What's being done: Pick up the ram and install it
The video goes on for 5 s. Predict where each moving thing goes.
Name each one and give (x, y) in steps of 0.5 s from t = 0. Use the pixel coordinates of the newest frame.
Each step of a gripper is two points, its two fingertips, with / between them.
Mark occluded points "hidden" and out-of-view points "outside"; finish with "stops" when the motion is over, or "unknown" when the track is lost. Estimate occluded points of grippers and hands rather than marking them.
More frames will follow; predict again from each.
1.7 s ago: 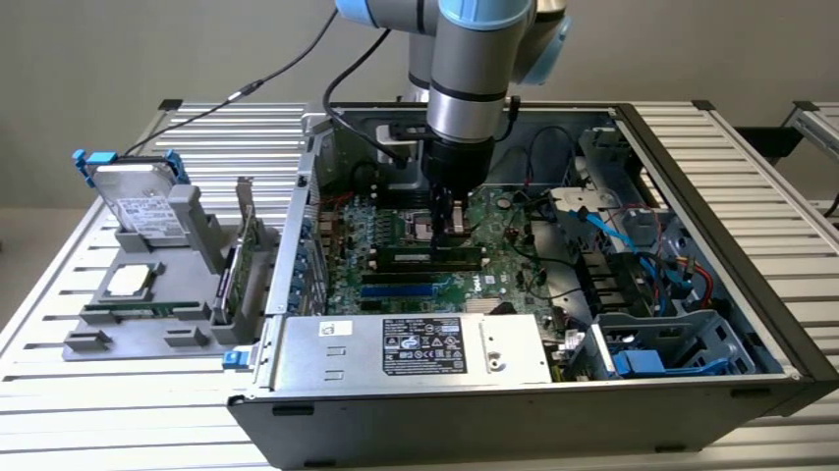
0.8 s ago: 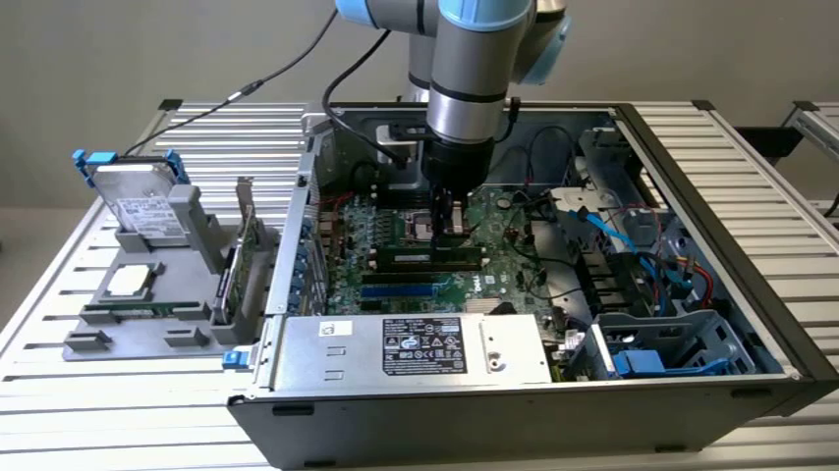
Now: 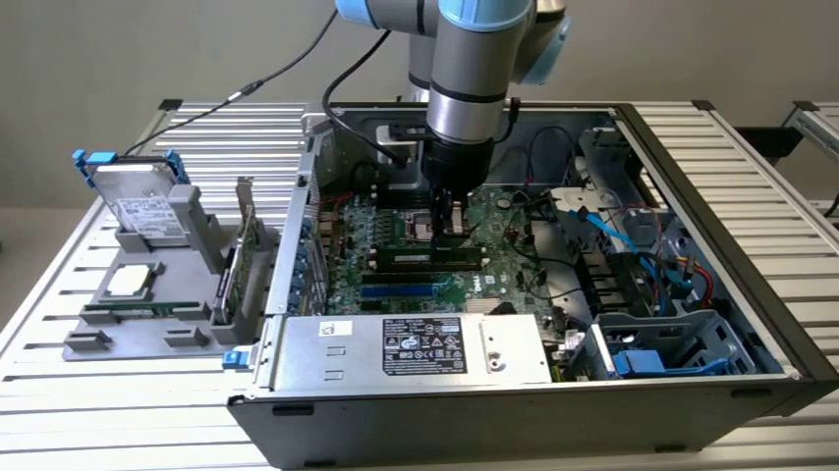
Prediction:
gripper: (438, 255)/(438, 258) (437, 252)/(439, 261) (436, 248)/(440, 264) (437, 239)/(441, 258) (437, 234)/(441, 253) (438, 237)/(441, 250) (439, 243)/(439, 244) (441, 244)/(441, 244) (452, 244)/(452, 244) (456, 246)/(456, 246) (456, 249)/(456, 249)

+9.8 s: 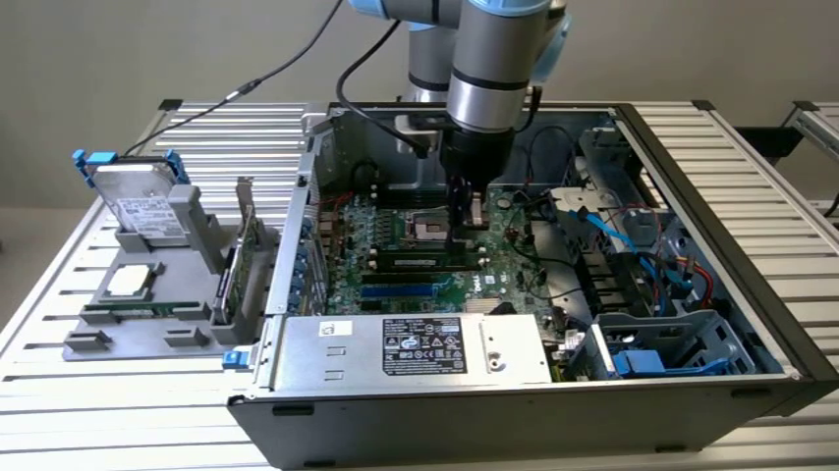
gripper: (453, 250)/(454, 250) (446, 250)/(446, 250) (435, 250)/(435, 250) (422, 250)/(422, 250) stops

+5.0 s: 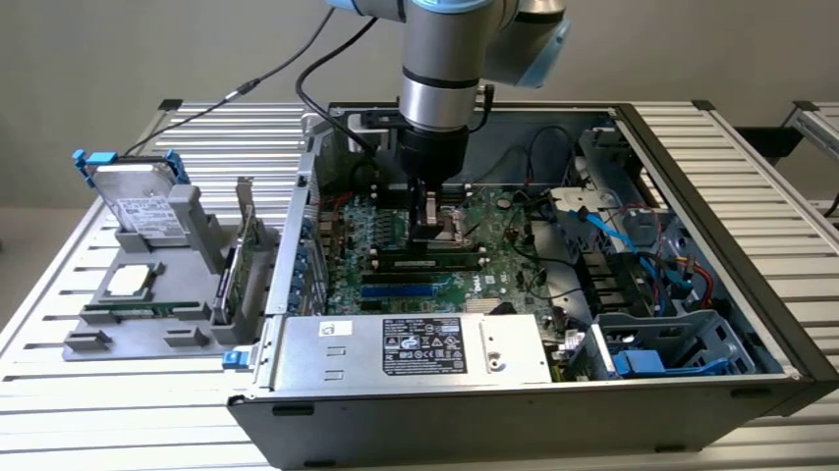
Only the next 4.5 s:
gripper: (416, 250)/(416, 250) (414, 250)/(414, 250) (407, 250)/(407, 250) (405, 252)/(405, 252) (405, 253)/(405, 253) (405, 250)/(405, 250) (408, 245)/(408, 245) (417, 245)/(417, 245) (428, 245)/(428, 245) (439, 246)/(439, 246)

